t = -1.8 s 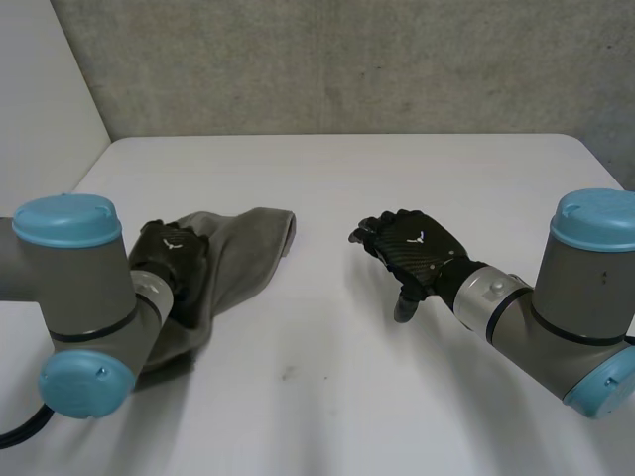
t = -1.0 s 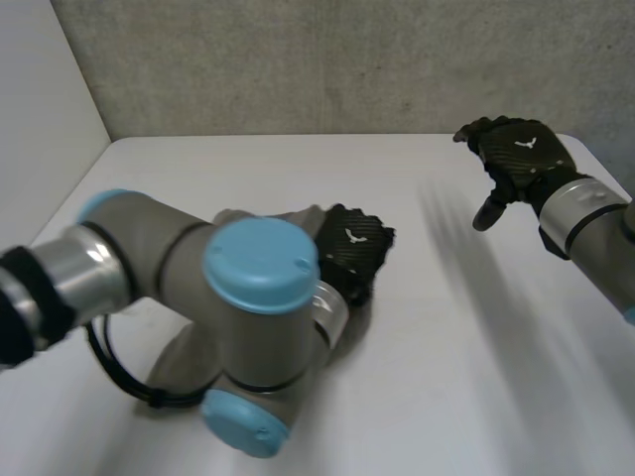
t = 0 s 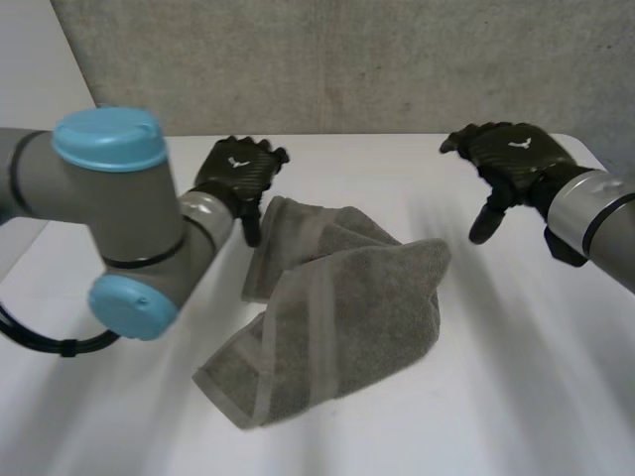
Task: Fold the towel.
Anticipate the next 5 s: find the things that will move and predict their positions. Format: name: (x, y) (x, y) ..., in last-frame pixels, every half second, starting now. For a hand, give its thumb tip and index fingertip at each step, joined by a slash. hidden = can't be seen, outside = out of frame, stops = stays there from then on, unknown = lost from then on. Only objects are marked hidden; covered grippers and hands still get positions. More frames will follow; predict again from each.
gray towel: (329, 310) (329, 310) (329, 309) (335, 300) (347, 289) (351, 291) (350, 290) (354, 279) (381, 226) (406, 197) (382, 228)
left hand: (253, 244)/(286, 157) (254, 271)/(285, 206) (255, 281)/(283, 235) (255, 275)/(282, 235) (258, 286)/(288, 239) (263, 309)/(296, 258) (252, 305)/(283, 255) (232, 303)/(259, 251) (254, 308)/(281, 246) (276, 296)/(300, 237) (192, 191)/(207, 159)
right hand: (475, 240)/(442, 150) (359, 370)/(299, 303) (304, 429)/(239, 377) (354, 386)/(302, 337) (470, 315)/(425, 266) (480, 300)/(442, 230) (381, 303)/(353, 230) (347, 280)/(320, 238) (405, 179)/(372, 121) (426, 129)/(393, 62) (466, 159)/(428, 108)

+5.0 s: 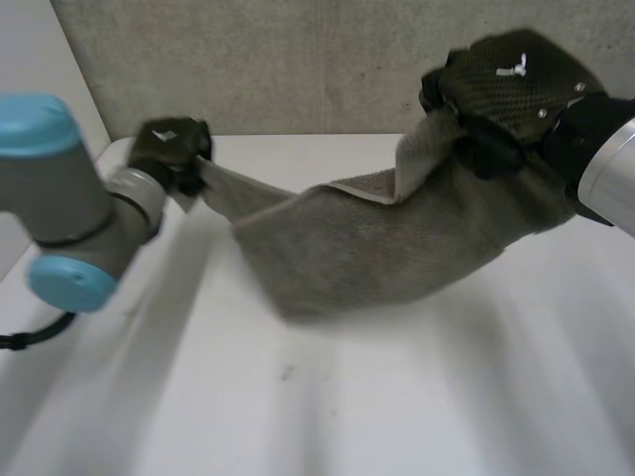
gray towel: (382, 228) (324, 207) (328, 231) (364, 286) (378, 306) (382, 316) (381, 322) (373, 313) (358, 290) (343, 267) (337, 258)
left hand: (192, 191)/(207, 159) (173, 153)/(188, 127) (166, 181)/(180, 151) (169, 238)/(187, 206) (168, 216)/(187, 182) (165, 199)/(185, 164) (163, 214)/(182, 180) (161, 229)/(181, 194) (163, 250)/(183, 214) (164, 272)/(186, 235) (162, 275)/(185, 237)
right hand: (466, 159)/(428, 108) (466, 138)/(433, 95) (454, 235)/(419, 204) (488, 284)/(424, 224) (453, 296)/(405, 226) (441, 306)/(406, 234) (472, 310)/(434, 244) (474, 308)/(435, 251) (481, 323)/(432, 260) (488, 338)/(430, 269) (460, 305)/(413, 232)

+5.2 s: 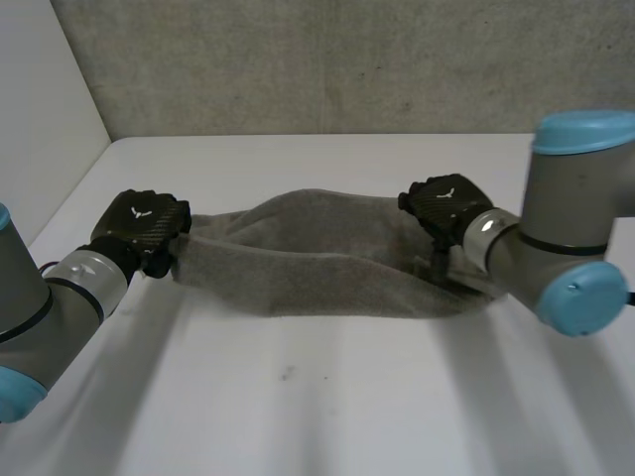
gray towel: (337, 258) (337, 258) (337, 256) (337, 255) (337, 253) (330, 241) (322, 230) (342, 283) (355, 290) (342, 270) (336, 270)
left hand: (161, 272)/(185, 233) (161, 272)/(185, 233) (139, 241)/(161, 203) (118, 210)/(138, 172) (96, 178)/(115, 142) (119, 215)/(137, 184) (142, 251)/(159, 226) (100, 326)/(128, 288) (127, 309)/(151, 279) (134, 266)/(155, 238) (126, 270)/(150, 223)
right hand: (439, 279)/(402, 204) (425, 280)/(395, 234) (473, 240)/(445, 201) (521, 201)/(495, 169) (570, 162)/(546, 136) (540, 201)/(518, 178) (510, 241)/(490, 220) (605, 250)/(580, 228) (562, 254)/(539, 234) (523, 218)/(503, 194) (519, 236)/(495, 196)

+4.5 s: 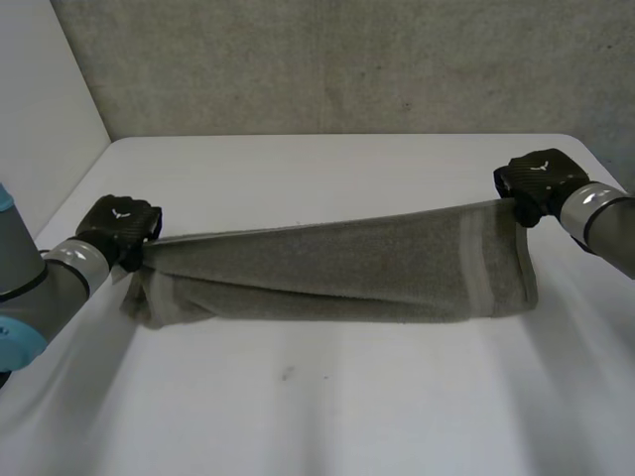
gray towel: (342, 270) (336, 270) (330, 271) (325, 272) (325, 272) (435, 281) (392, 279) (359, 283) (352, 284) (350, 279) (321, 287)
left hand: (134, 266)/(155, 238) (126, 270)/(150, 223) (118, 274)/(145, 208) (121, 303)/(153, 222) (132, 332)/(167, 253) (128, 322)/(163, 241) (137, 291)/(173, 204) (168, 264)/(205, 175) (248, 299)/(283, 212) (268, 298)/(293, 203) (196, 267)/(211, 170)
right hand: (523, 218)/(503, 194) (519, 236)/(495, 196) (516, 254)/(487, 199) (516, 292)/(483, 223) (522, 308)/(498, 281) outside (477, 212)/(449, 168) (314, 294)/(273, 242) (427, 334)/(390, 275) (463, 300)/(426, 249) (292, 345)/(254, 316)

